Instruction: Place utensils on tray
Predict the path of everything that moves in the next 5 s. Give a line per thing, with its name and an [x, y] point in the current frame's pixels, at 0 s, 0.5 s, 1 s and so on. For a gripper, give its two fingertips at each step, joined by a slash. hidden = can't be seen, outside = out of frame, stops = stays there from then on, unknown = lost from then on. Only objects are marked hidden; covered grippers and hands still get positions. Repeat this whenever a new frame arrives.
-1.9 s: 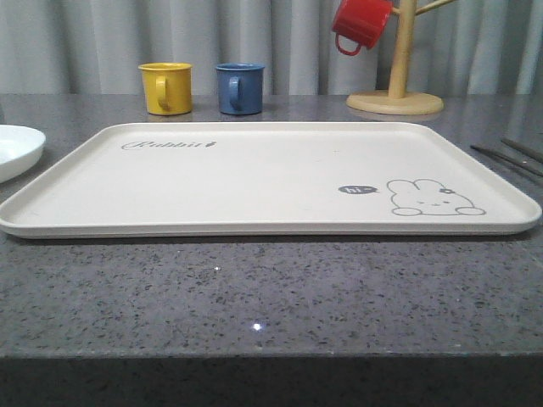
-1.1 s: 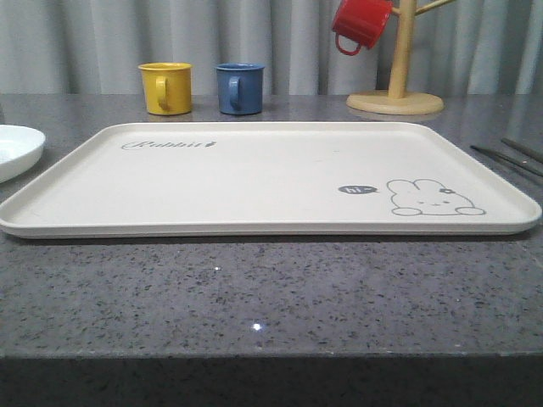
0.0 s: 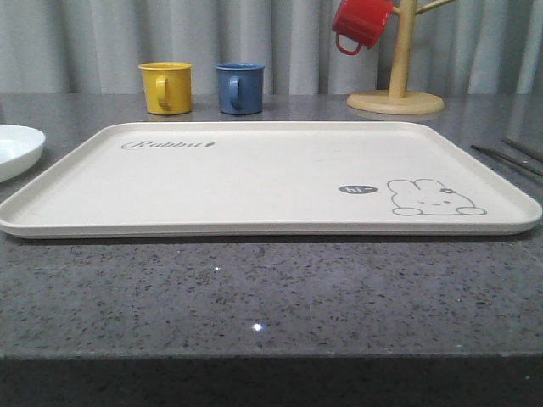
white round plate: [15, 152] [15, 152] [15, 152] [15, 152] [15, 152] [16, 151] [17, 147] [65, 93] [148, 136] [163, 163] [163, 169]
robot's left gripper: outside outside outside outside outside outside outside outside [86, 96]/[87, 96] [95, 126]/[96, 126] [79, 122]/[100, 118]

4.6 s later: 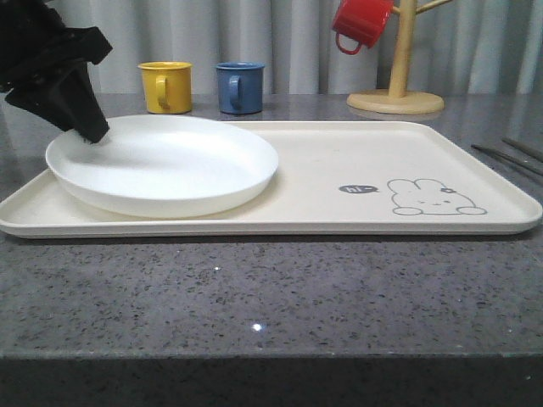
metal fork: [516, 162] [516, 162] [516, 162] [516, 162] [516, 162] [516, 162] [515, 162] [492, 112] [396, 140] [344, 174] [338, 179]
robot's left gripper: [93, 126]/[96, 126] [79, 93]/[101, 89] outside outside stops
robot's right gripper: outside outside outside outside outside outside outside [538, 133]/outside [383, 123]/[392, 124] [331, 164]/[348, 169] [390, 81]/[426, 83]

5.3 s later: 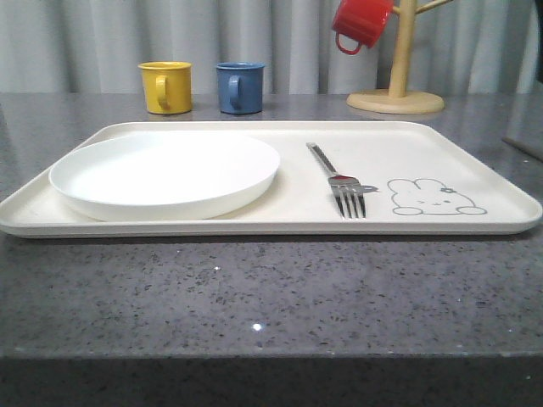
pair of metal chopsticks: [527, 151] [527, 151] [527, 151] [529, 150] [509, 135] [413, 149] [389, 166] [384, 178] stops
robot's right gripper: outside outside outside outside outside [411, 141]/[427, 146] [388, 169]/[414, 177] [523, 68]/outside outside outside outside

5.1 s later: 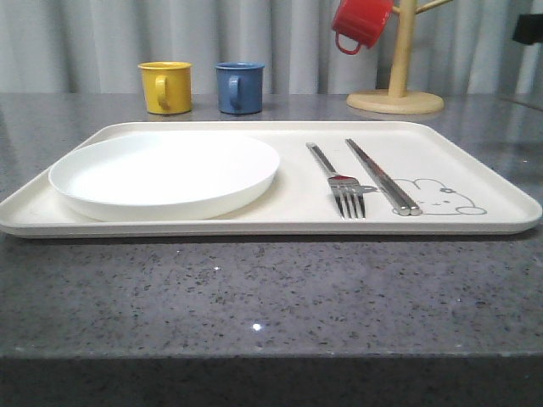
metal spoon: [528, 105] [462, 151] [439, 176] stops
robot's right gripper: outside [437, 147]/[444, 148] [427, 161]/[453, 166] [459, 72]/[488, 74] outside outside outside outside stops

